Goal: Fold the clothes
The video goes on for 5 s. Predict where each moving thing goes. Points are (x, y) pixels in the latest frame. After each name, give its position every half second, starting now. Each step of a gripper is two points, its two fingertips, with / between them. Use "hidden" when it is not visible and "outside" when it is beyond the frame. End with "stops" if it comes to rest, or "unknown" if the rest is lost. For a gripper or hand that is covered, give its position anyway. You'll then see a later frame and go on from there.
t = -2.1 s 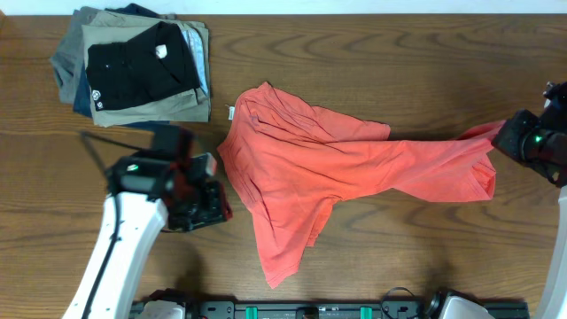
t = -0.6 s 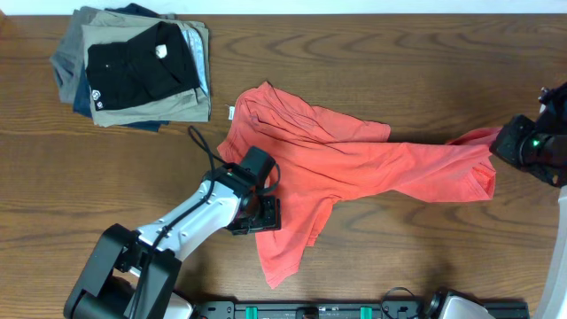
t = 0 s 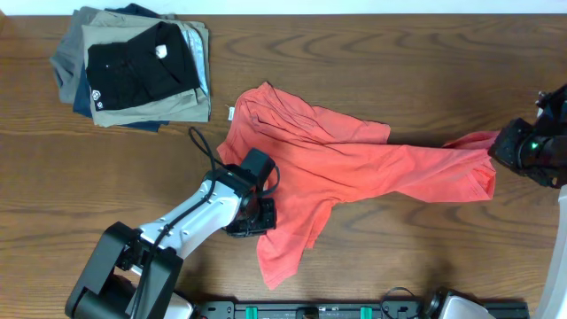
red soccer T-shirt: (337, 169) (337, 168) (315, 201) (307, 217) (356, 166) (371, 155) (368, 160) stops
robot's left gripper: (264, 232)/(265, 232) (251, 213)/(252, 213) (185, 179)/(186, 179) (93, 174)/(95, 174) (188, 44)/(189, 44) (207, 24)/(252, 26) (210, 43)/(259, 46) (232, 126)/(270, 129) (243, 168)/(278, 172) (254, 173)/(289, 180) (257, 169)/(291, 175)
robot's right gripper: (495, 147)/(495, 147) (490, 146)/(490, 146) (523, 158)/(523, 158) outside outside (517, 53)/(544, 70) (495, 75)/(538, 102) (486, 84)/(515, 103) (479, 86)/(496, 97) (466, 104)/(483, 115) (471, 96)/(486, 105)

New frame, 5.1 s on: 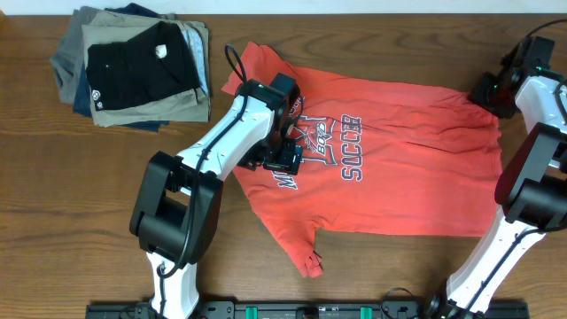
robot's left gripper: (257, 168)/(291, 175) (259, 166)/(293, 172) (260, 164)/(294, 170) (257, 177)/(287, 182) (254, 181)/(285, 186) (240, 184)/(274, 189) (246, 225)/(281, 234) (264, 227)/(296, 232) (260, 238)/(291, 237) (258, 236)/(296, 234) (278, 236)/(280, 236)
robot's right gripper: (472, 95)/(487, 103) (474, 93)/(485, 99) (476, 94)/(476, 94) (499, 77)/(499, 77) (503, 61)/(541, 84) (497, 91)/(535, 119) (499, 99)/(545, 133) (475, 128)/(519, 158) (455, 137)/(494, 166) (448, 142)/(488, 170) (446, 145)/(487, 172)

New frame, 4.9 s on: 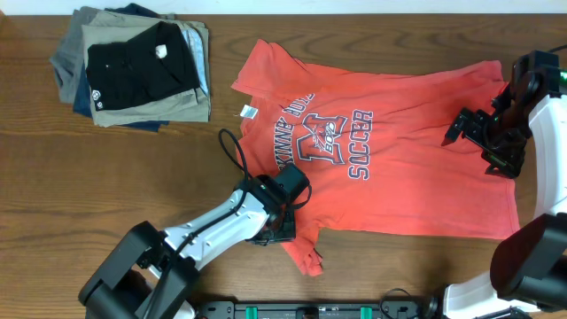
red soccer T-shirt: (374, 153) (373, 155) (367, 161) (367, 161) (367, 161) (367, 161) (367, 161) (367, 161) (363, 166) (360, 169) (360, 169)
robot's left gripper: (274, 236)/(281, 235) (275, 238)/(275, 238) (259, 233)/(260, 233) stops
robot's right gripper: (444, 144)/(484, 171) (449, 166)/(492, 195) (444, 194)/(477, 230) (474, 215)/(495, 259) (476, 233)/(490, 278) (469, 245)/(476, 280) (473, 253)/(477, 275) (479, 263)/(479, 264) (477, 267)/(477, 267) (487, 245)/(492, 278) (488, 239)/(495, 278)

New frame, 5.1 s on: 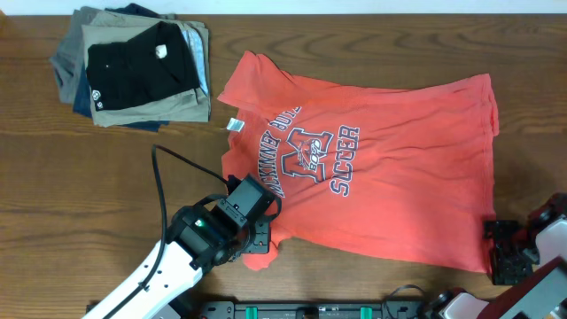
red soccer T-shirt: (360, 169) (361, 169) (360, 175) (362, 160) (362, 150) (363, 143) (363, 139) (363, 142) (363, 142) (354, 145) (338, 158)
robot's left gripper: (256, 233)/(257, 233) (256, 233)/(257, 234) (255, 233)/(256, 233) (254, 200)/(255, 200) (263, 167)/(264, 167) (243, 150)/(244, 150) (241, 140)/(241, 140) (227, 144)/(249, 143) (258, 153)/(263, 153) (255, 168)/(257, 168) (228, 188)/(229, 188)
robot's right gripper: (486, 240)/(492, 278) (489, 251)/(490, 252) (481, 270)/(481, 270) (503, 248)/(503, 248) (510, 227)/(510, 227) (502, 190)/(502, 190) (498, 175)/(498, 175) (485, 154)/(507, 191) (473, 165)/(473, 166) (451, 185)/(451, 185) (451, 203)/(451, 203)

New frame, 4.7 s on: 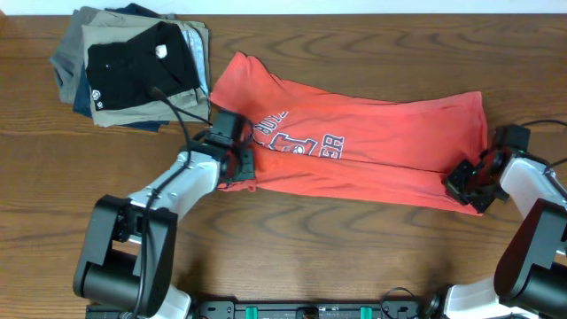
red soccer T-shirt: (350, 146) (333, 162) stops
robot's left gripper: (239, 169)/(240, 169) (221, 204)/(222, 203) (209, 160)/(234, 152) (201, 146)/(233, 139) (209, 130)/(233, 125) (210, 138)/(233, 132) (219, 134)/(226, 132) (215, 127)/(217, 127) (207, 137)/(224, 132) (214, 139)/(233, 133) (223, 133)/(225, 133)
robot's right gripper: (448, 193)/(448, 193) (465, 209)/(465, 209) (463, 179)/(469, 185) (453, 180)/(459, 185) (443, 178)/(450, 183) (443, 178)/(450, 184) (443, 179)/(450, 184) (446, 171)/(453, 177) stops

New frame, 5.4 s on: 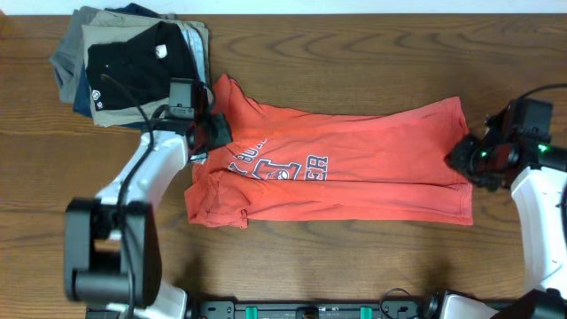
red soccer T-shirt: (330, 164) (330, 165) (330, 166) (330, 166) (330, 166) (330, 166) (330, 167) (330, 169) (326, 177) (325, 181) (325, 183)
robot's left gripper: (222, 131)/(223, 131) (218, 128)/(218, 128) (217, 131)/(218, 130) (217, 131)/(218, 130) (218, 131)/(218, 131) (218, 131)/(218, 131) (216, 132)/(217, 132) (208, 138)/(209, 137) (206, 170)/(207, 170) (205, 190)/(206, 190) (201, 205)/(202, 205)
robot's right gripper: (446, 151)/(459, 161) (469, 100)/(494, 116) (460, 97)/(477, 106) (446, 100)/(464, 108) (442, 100)/(460, 107) (446, 105)/(452, 108) (452, 116)/(452, 116) (476, 105)/(476, 105) (475, 140)/(475, 140) (476, 163)/(476, 163) (474, 184)/(474, 184)

